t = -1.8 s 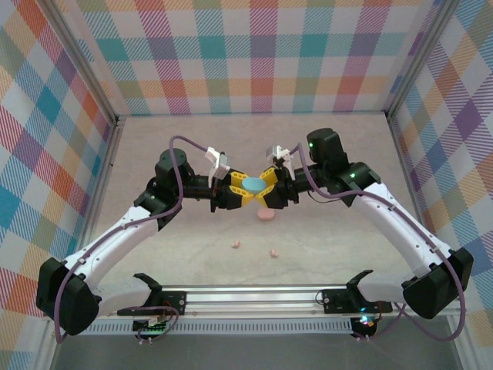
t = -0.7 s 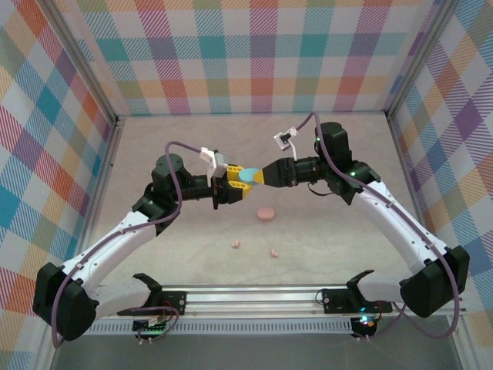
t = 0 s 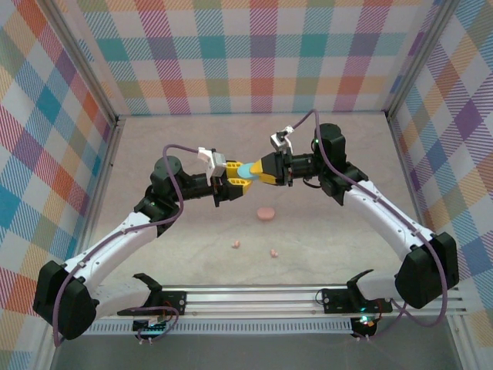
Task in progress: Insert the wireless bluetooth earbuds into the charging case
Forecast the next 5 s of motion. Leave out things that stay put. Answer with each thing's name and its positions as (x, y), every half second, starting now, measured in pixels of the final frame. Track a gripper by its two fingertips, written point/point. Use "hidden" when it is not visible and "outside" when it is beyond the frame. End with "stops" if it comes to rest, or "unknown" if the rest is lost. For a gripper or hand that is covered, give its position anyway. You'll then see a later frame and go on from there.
robot's left gripper: (249, 172)/(252, 182) (247, 172)/(251, 186) (245, 173)/(249, 186) (244, 171)/(249, 184) (245, 170)/(249, 182) (245, 168)/(249, 179) (245, 168)/(250, 181) (246, 170)/(249, 179) (240, 171)/(244, 180) (238, 175)/(241, 183) (238, 177)/(241, 184)
robot's right gripper: (251, 171)/(252, 175) (250, 169)/(251, 173) (250, 168)/(251, 172) (250, 169)/(251, 173) (250, 170)/(251, 174) (250, 170)/(251, 174) (250, 170)/(251, 174) (250, 169)/(251, 174) (260, 164)/(264, 168) (248, 190)/(257, 181) (247, 185)/(256, 175)

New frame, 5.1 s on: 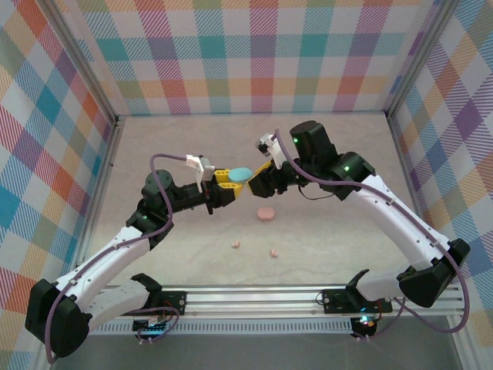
blue charging case: (240, 175) (240, 175) (238, 175) (236, 176) (233, 176) (230, 177) (228, 178) stops
robot's left gripper: (238, 177)/(241, 184) (237, 177)/(241, 184) (237, 180)/(241, 188) (235, 182)/(239, 189) (232, 183)/(236, 189) (229, 184)/(233, 191) (227, 185)/(231, 192) stops
robot's right gripper: (247, 185)/(256, 175) (247, 180)/(256, 171) (248, 171)/(259, 162) (245, 168)/(256, 161) (264, 151)/(275, 148) (254, 171)/(262, 173) (235, 188)/(243, 189) (232, 193)/(240, 194) (231, 190)/(238, 191) (231, 184)/(237, 185) (233, 188)/(240, 189)

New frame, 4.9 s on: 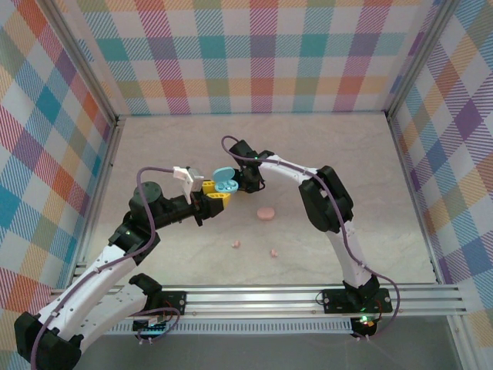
blue charging case: (225, 180) (225, 180) (225, 181) (226, 181) (229, 180) (232, 179) (235, 178) hidden hidden hidden hidden
robot's left gripper: (224, 187)/(229, 194) (224, 187)/(228, 194) (223, 189)/(228, 195) (224, 188)/(229, 195) (229, 187)/(234, 193) (233, 182)/(237, 189) (234, 183)/(238, 190) stops
robot's right gripper: (233, 188)/(240, 189) (234, 189)/(239, 189) (237, 187)/(240, 187) (253, 169)/(256, 169) (265, 173)/(268, 173) (259, 178)/(261, 178) (237, 179)/(239, 178) (232, 179)/(234, 178) (228, 183)/(234, 179) (226, 180)/(234, 175) (237, 162)/(248, 157)

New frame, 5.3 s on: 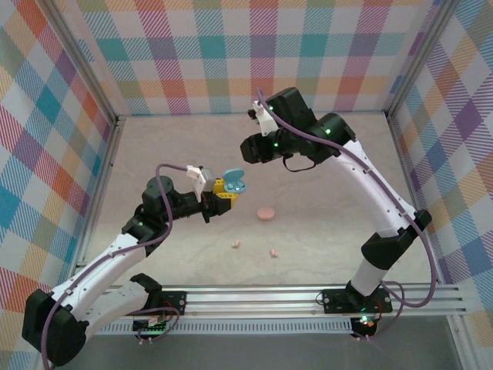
blue charging case: (234, 181) (235, 181) (236, 181) (237, 179) (238, 166) (240, 163) (241, 163) (242, 163) (241, 163) (236, 169) (231, 176)
robot's left gripper: (233, 187)/(237, 194) (232, 187)/(236, 195) (234, 185)/(238, 193) (234, 180)/(238, 187) (237, 169)/(241, 176) (238, 167)/(242, 174) (239, 166)/(243, 173) (241, 166)/(245, 173) (240, 167)/(244, 173) (236, 165)/(245, 177) (215, 169)/(235, 187)
robot's right gripper: (243, 153)/(254, 149) (229, 165)/(238, 162) (239, 178)/(247, 175) (259, 175)/(268, 179) (250, 163)/(255, 171) (254, 164)/(259, 173) (253, 160)/(259, 170) (241, 162)/(245, 173) (240, 164)/(242, 169) (241, 163)/(243, 167) (238, 161)/(241, 164)

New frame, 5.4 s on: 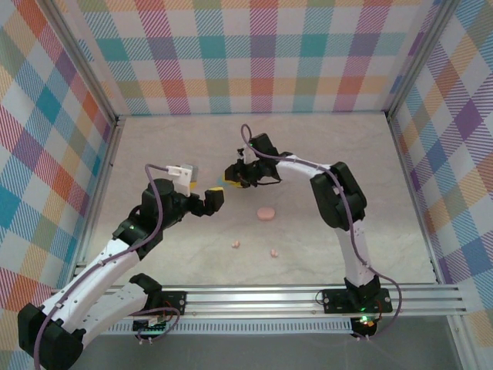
robot's left gripper: (197, 182)/(221, 190) (187, 190)/(213, 192) (184, 200)/(210, 200) (183, 201)/(209, 202) (188, 199)/(213, 202) (202, 200)/(226, 207) (202, 203)/(225, 211) (199, 204)/(222, 210) (199, 203)/(222, 209) stops
robot's right gripper: (224, 180)/(228, 182) (224, 185)/(229, 186) (228, 184)/(235, 184) (234, 182)/(245, 182) (240, 176)/(254, 174) (263, 213)/(277, 205) (266, 218)/(274, 201) (268, 220)/(272, 205) (267, 218)/(270, 204) (264, 220)/(265, 207) (265, 219)/(266, 211)

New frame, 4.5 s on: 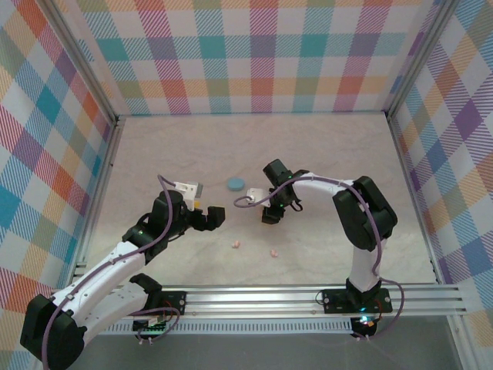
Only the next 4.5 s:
pink charging case: (266, 214) (267, 213) (261, 196) (256, 195) (256, 192) (253, 191) (246, 185) (240, 176) (240, 170) (239, 165)
robot's left gripper: (199, 204)/(222, 209) (198, 206)/(220, 207) (220, 205)/(231, 200) (241, 196)/(249, 191) (251, 198)/(256, 195) (252, 195)/(255, 193) (241, 185)/(244, 182) (232, 178)/(235, 175) (233, 172)/(234, 169) (233, 168)/(234, 165)
robot's right gripper: (264, 220)/(265, 207) (265, 219)/(266, 211) (257, 202)/(259, 192) (253, 206)/(254, 196) (253, 204)/(255, 194) (252, 201)/(255, 187) (258, 191)/(268, 173) (253, 170)/(266, 169) (242, 163)/(249, 170) (242, 167)/(245, 174)

